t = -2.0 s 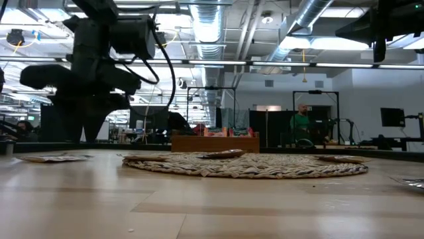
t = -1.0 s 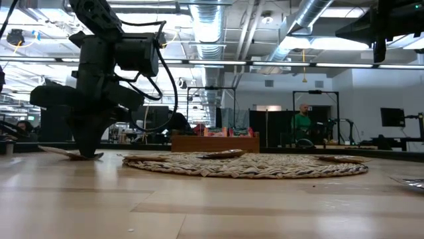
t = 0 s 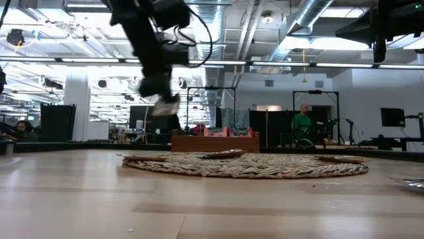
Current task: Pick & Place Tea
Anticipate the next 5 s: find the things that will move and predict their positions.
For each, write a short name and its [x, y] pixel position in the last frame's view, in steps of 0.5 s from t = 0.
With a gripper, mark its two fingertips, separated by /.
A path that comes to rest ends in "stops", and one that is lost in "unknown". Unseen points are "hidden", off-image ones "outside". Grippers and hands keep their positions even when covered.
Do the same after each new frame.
tea packet: [166, 106] [187, 108] [190, 119] [189, 119] [191, 130] [191, 134] [191, 136] stops
robot's left gripper: [172, 99]/[172, 99] [194, 109]/[194, 109] [195, 112]/[195, 112] [194, 109]/[194, 109] [195, 114]/[195, 114] [194, 119]/[194, 119] [194, 123]/[194, 123] [194, 125]/[194, 125] [193, 125]/[193, 127] [194, 99]/[194, 103] [179, 72]/[180, 70]

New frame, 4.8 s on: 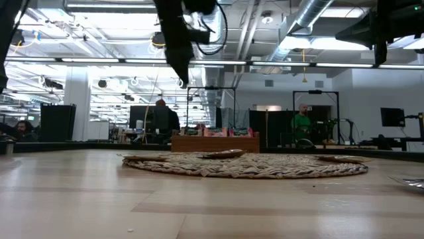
robot's left gripper: [187, 82]/[187, 83] [176, 63]/[176, 60] [144, 103]/[145, 101] [142, 120]/[144, 117] [154, 121]/[156, 118] [152, 125]/[158, 117] [140, 143]/[145, 141] [138, 156]/[142, 156] [142, 156]/[142, 156] [139, 156]/[139, 156] [143, 134]/[143, 134]

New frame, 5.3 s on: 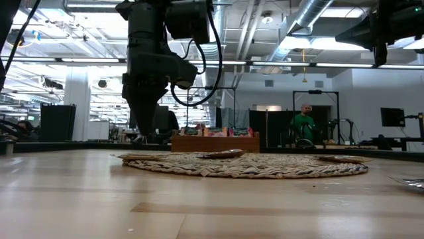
tea packet: [140, 157] [140, 157] [140, 157] [136, 156] [135, 155] [143, 119] [192, 84] [194, 98] [193, 110] [191, 122] [189, 130]
robot's left gripper: [143, 135]/[143, 135] [138, 136]/[140, 135] [130, 152]/[133, 151] [124, 163]/[126, 163] [131, 161]/[131, 161] [148, 108]/[148, 108] [195, 77]/[195, 77] [197, 92]/[197, 92] [196, 112]/[196, 112] [192, 119]/[192, 119] [192, 123]/[192, 123]

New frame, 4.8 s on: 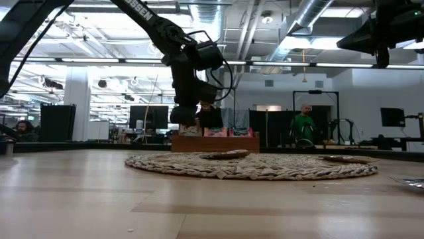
tea packet: [189, 129] [189, 130] [189, 131] [190, 133] [190, 135] [190, 137] stops
robot's left gripper: [191, 122]/[191, 122] [191, 124]/[191, 124] [190, 124]/[190, 124] [191, 123]/[190, 125] [191, 119]/[190, 123] [198, 86]/[197, 88] [230, 67]/[230, 66] [221, 74]/[226, 72] [224, 95]/[229, 94] [218, 114]/[224, 113] [208, 116]/[215, 115]

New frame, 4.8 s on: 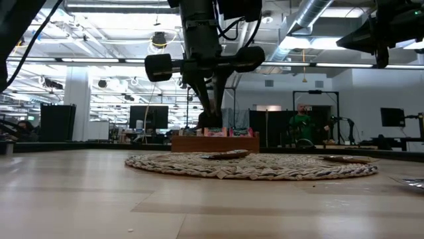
tea packet: [227, 155] [227, 155] [227, 155] [227, 155] [225, 155] [220, 154] [218, 154] [210, 112] [202, 82] [195, 83] [192, 102]
robot's left gripper: [209, 116]/[215, 115] [202, 117]/[220, 114] [193, 125]/[219, 122] [191, 137]/[216, 134] [190, 152]/[215, 150] [199, 162]/[208, 162] [201, 158]/[204, 158] [190, 111]/[190, 111] [195, 77]/[195, 77] [184, 75]/[184, 75] [186, 95]/[186, 95]

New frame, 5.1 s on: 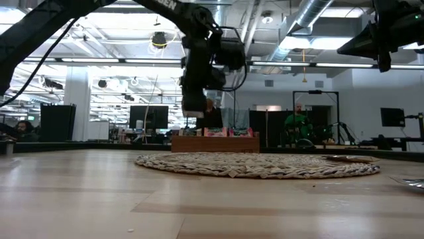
tea packet: [193, 108] [190, 115] [190, 121] [191, 125] [190, 131] [190, 135] [190, 137] stops
robot's left gripper: [187, 101]/[187, 101] [189, 116]/[189, 116] [187, 112]/[187, 112] [187, 115]/[187, 115] [187, 121]/[187, 121] [186, 125]/[186, 125] [187, 127]/[187, 127] [186, 121]/[185, 128] [197, 57]/[197, 65] [237, 13]/[242, 17] [176, 49]/[186, 51]

